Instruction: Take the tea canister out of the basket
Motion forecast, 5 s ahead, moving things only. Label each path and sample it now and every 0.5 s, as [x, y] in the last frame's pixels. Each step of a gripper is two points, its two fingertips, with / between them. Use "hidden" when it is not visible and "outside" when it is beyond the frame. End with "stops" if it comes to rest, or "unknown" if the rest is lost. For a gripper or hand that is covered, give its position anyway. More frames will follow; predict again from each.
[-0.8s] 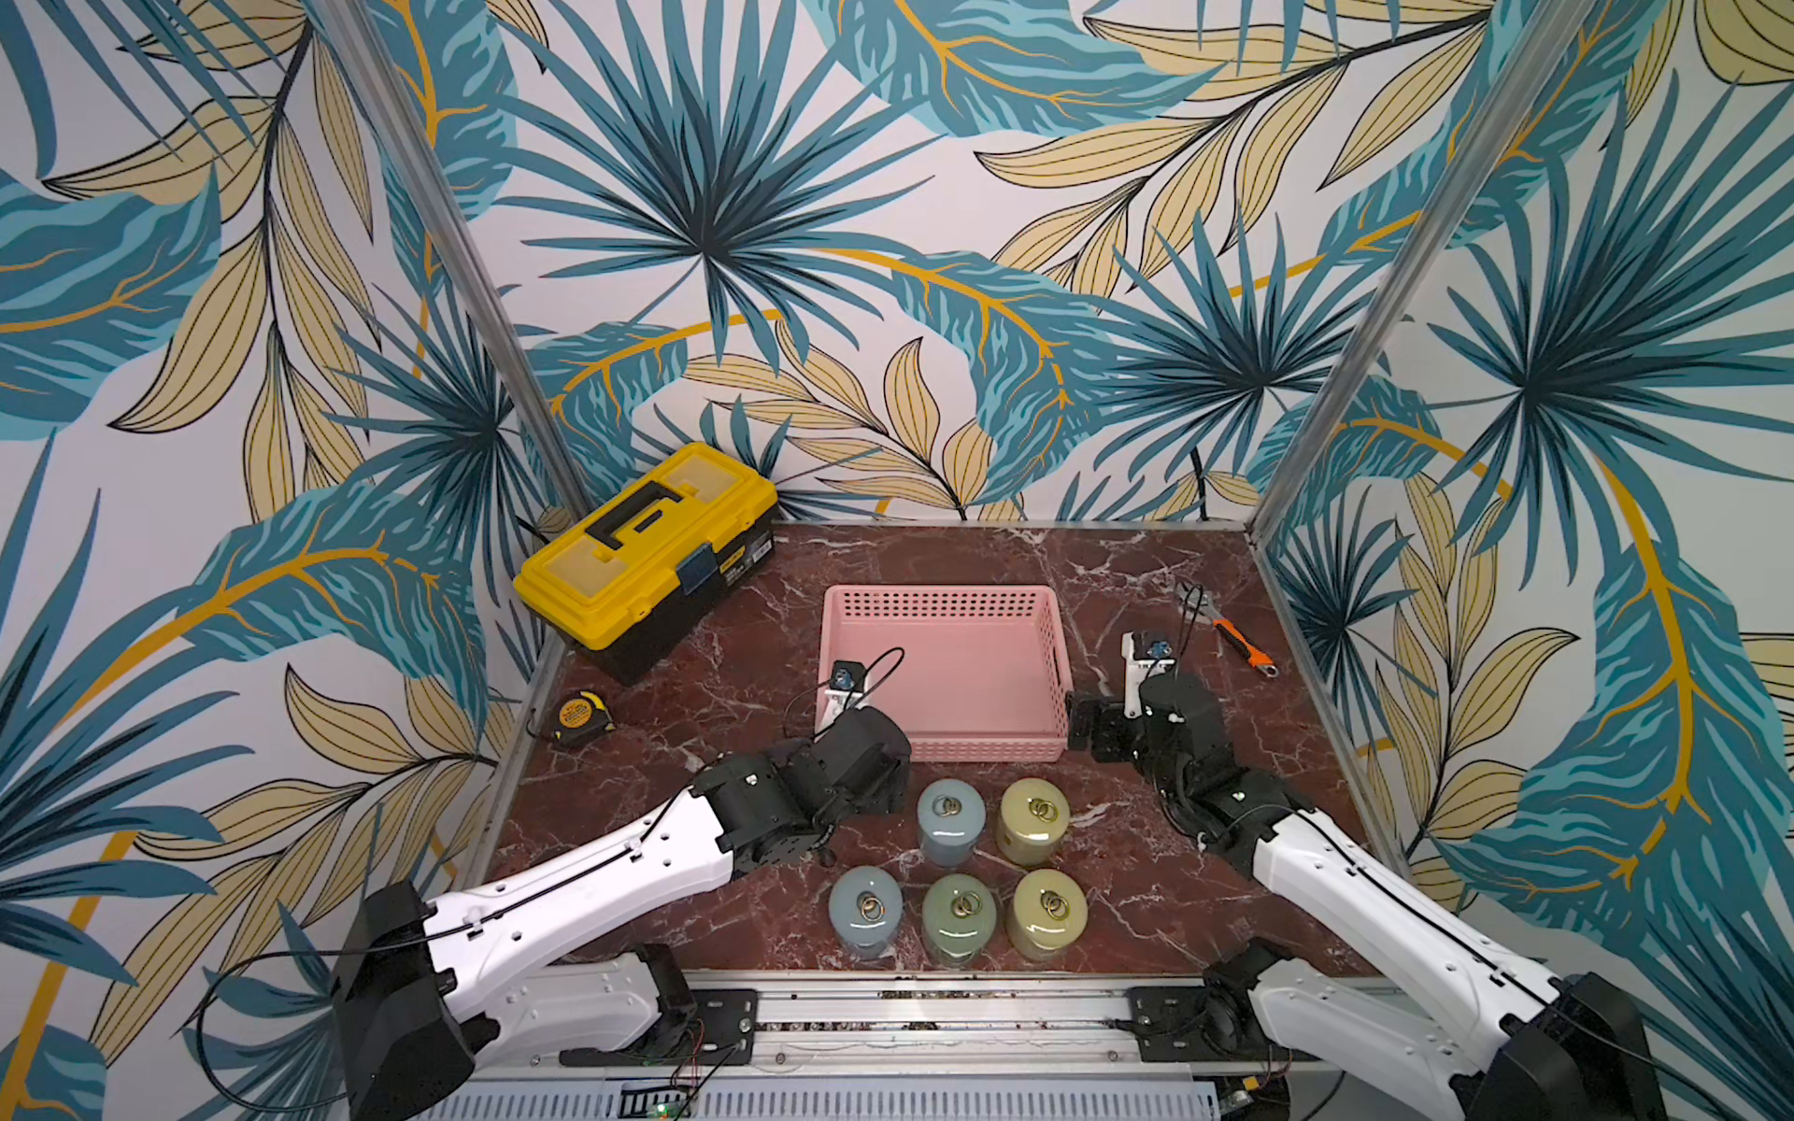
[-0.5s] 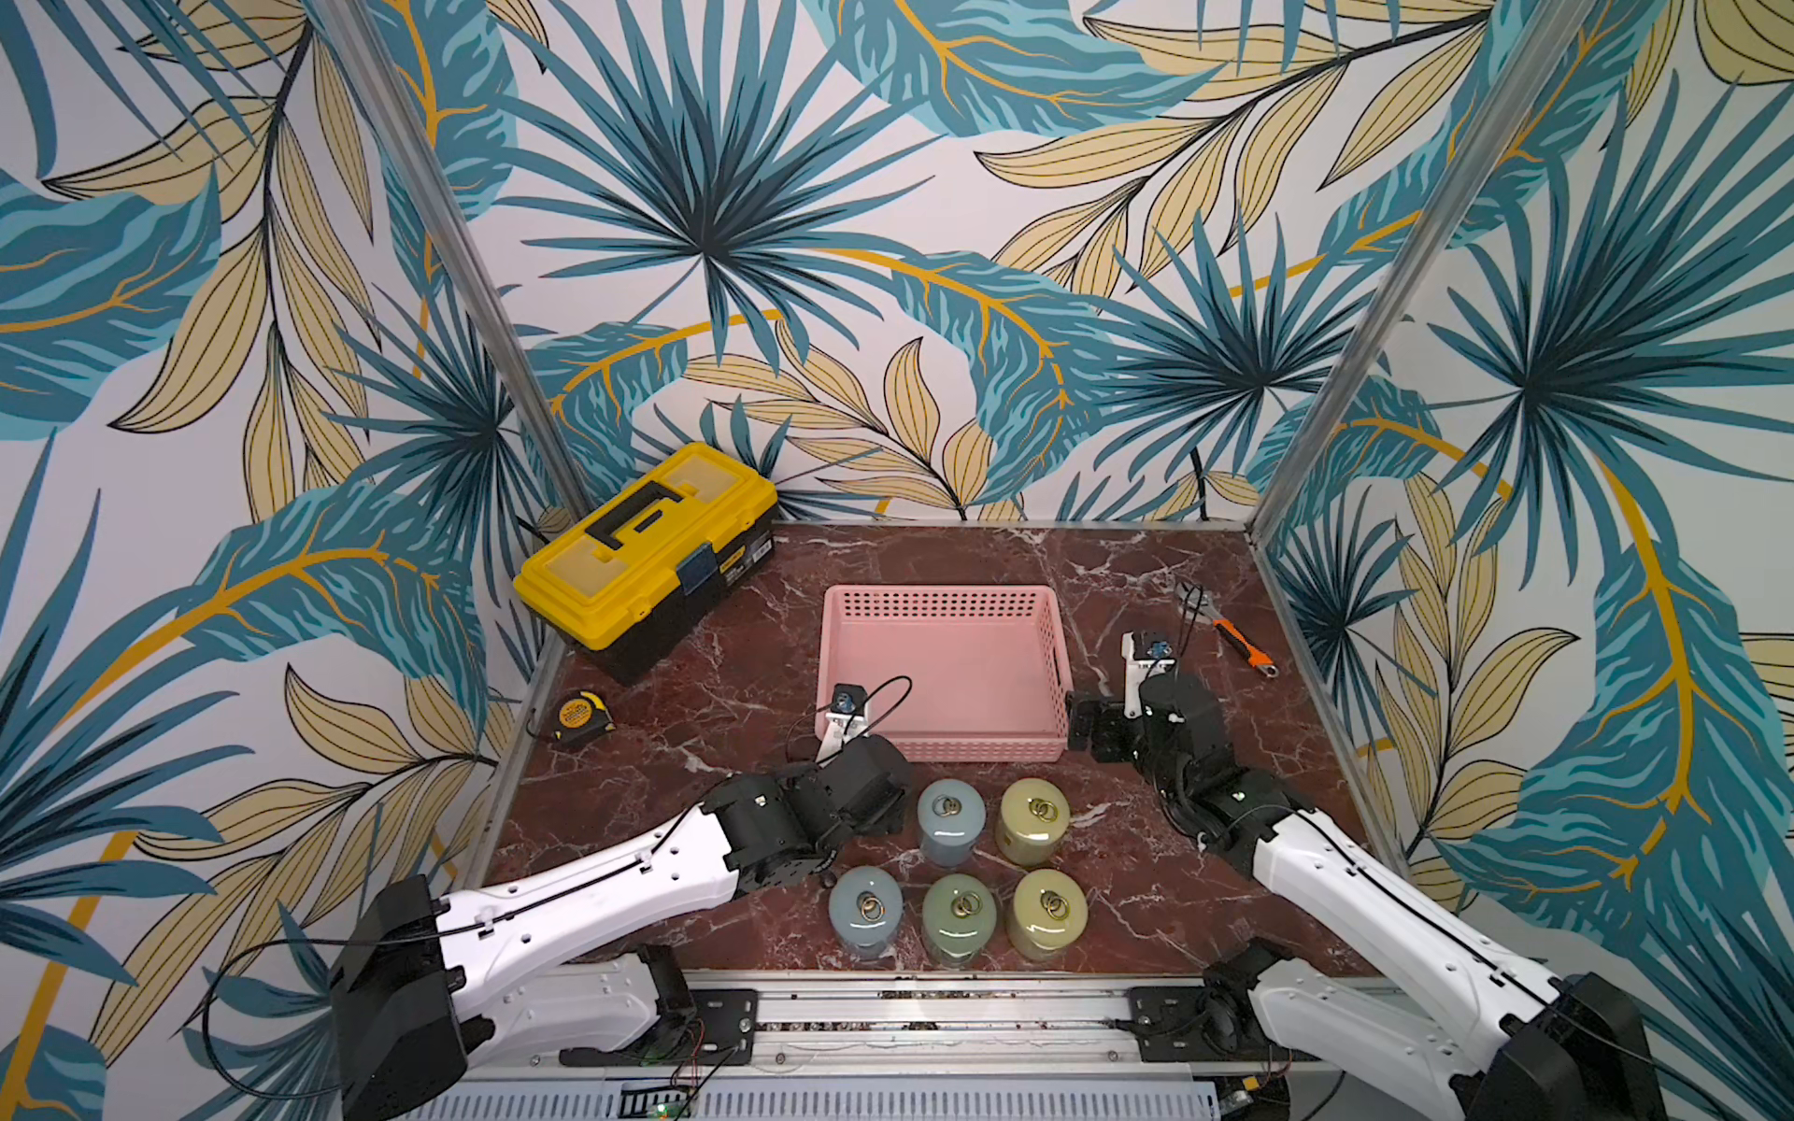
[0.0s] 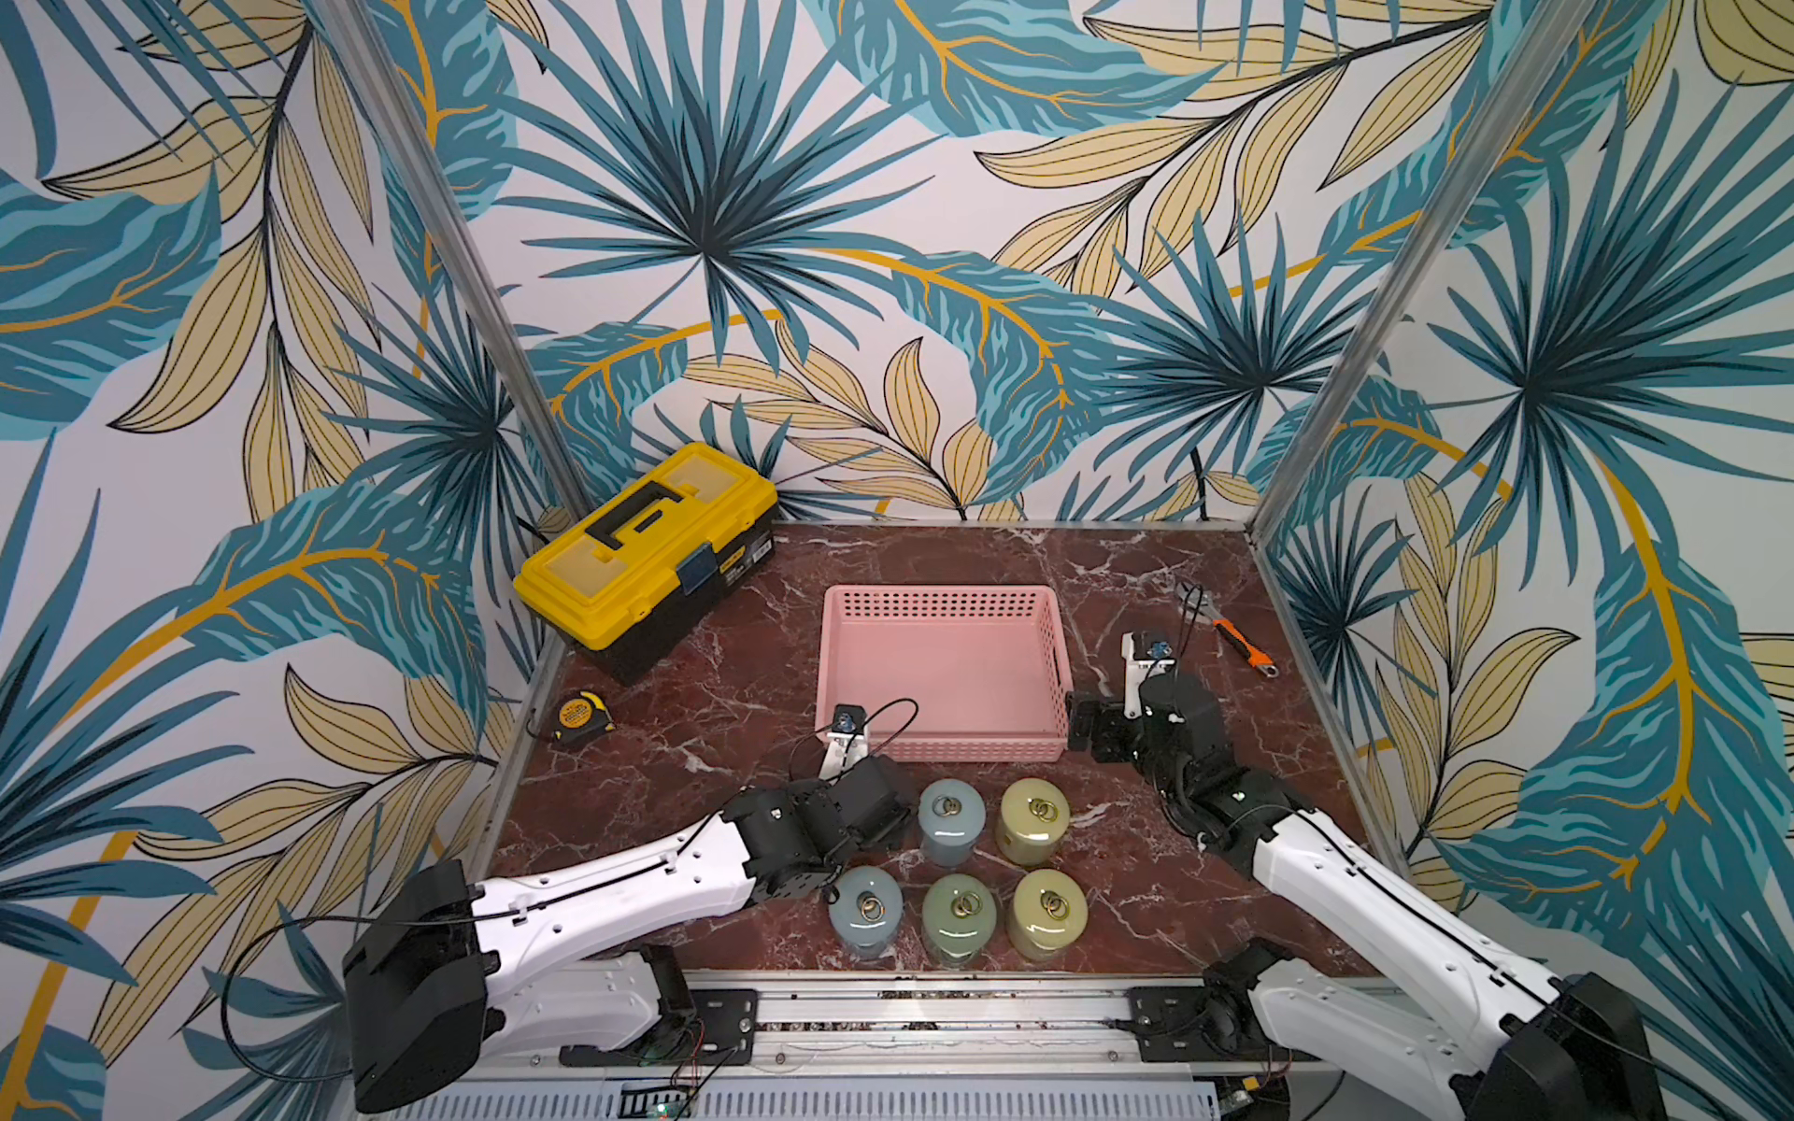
left gripper: [830, 802]/[897, 804] [830, 813]/[900, 816] [830, 815]/[900, 818] [830, 816]/[901, 818] [821, 807]/[908, 813] [779, 771]/[889, 771] [698, 745]/[833, 720] [682, 692]/[792, 697] [653, 691]/[755, 693] [642, 693]/[736, 698] [650, 680]/[739, 686]
right gripper: [1068, 698]/[1074, 740] [1068, 698]/[1074, 740] [1068, 698]/[1074, 740] [1068, 698]/[1074, 740] [1068, 698]/[1074, 740] [1076, 701]/[1079, 743] [1096, 703]/[1099, 748] [1112, 705]/[1111, 749] [1120, 704]/[1117, 747] [1126, 696]/[1121, 734] [1136, 685]/[1129, 720]

